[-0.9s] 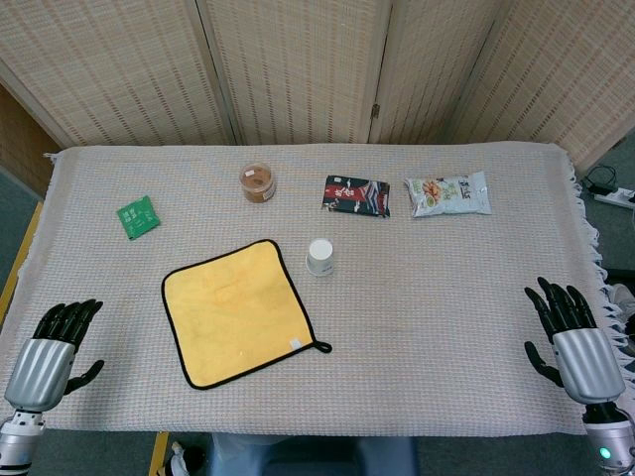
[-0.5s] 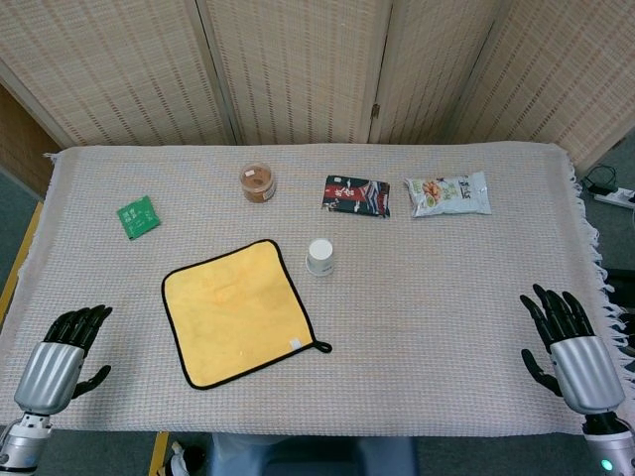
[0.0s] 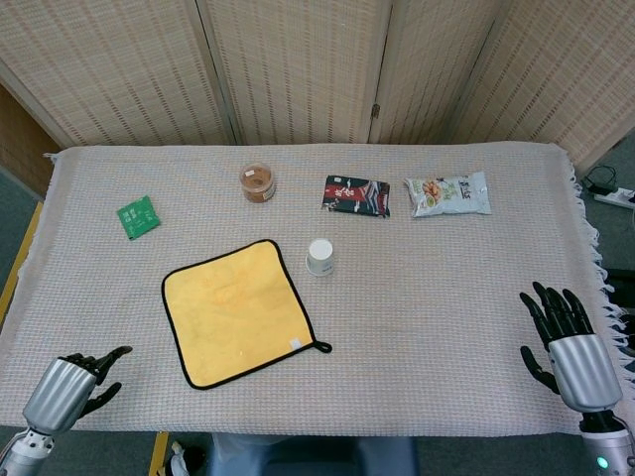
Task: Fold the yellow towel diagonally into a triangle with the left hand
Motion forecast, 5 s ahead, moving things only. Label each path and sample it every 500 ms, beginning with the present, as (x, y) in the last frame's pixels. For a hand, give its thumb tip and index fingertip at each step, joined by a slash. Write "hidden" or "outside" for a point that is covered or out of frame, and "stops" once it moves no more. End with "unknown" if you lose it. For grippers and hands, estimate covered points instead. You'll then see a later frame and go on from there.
yellow towel with dark backing: (236, 312) (236, 312) (236, 312) (236, 312) (236, 311) (236, 309) (240, 302) (244, 294) (248, 290) stops
left robot hand: (120, 384)/(131, 349) (155, 411)/(158, 394) (181, 403)/(184, 389) (195, 393)/(197, 380) (196, 383)/(198, 373) (192, 375)/(195, 368) (211, 330)/(215, 325) (225, 289)/(230, 284) (240, 268)/(244, 263) (247, 258)/(251, 253) (251, 253)/(256, 248)
right robot hand: (524, 347)/(521, 294) (522, 347)/(519, 294) (518, 347)/(514, 295) (521, 346)/(517, 294) (523, 345)/(520, 292) (522, 344)/(519, 291) (524, 347)/(521, 292) (528, 346)/(527, 292) (533, 343)/(533, 288) (539, 340)/(542, 285) (545, 337)/(550, 282)

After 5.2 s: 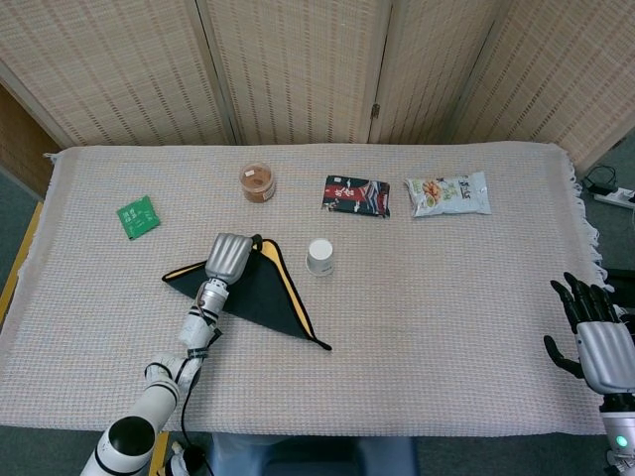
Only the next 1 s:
left robot hand: (254, 253)/(259, 248) (245, 250)/(255, 234) (224, 247)/(239, 220)

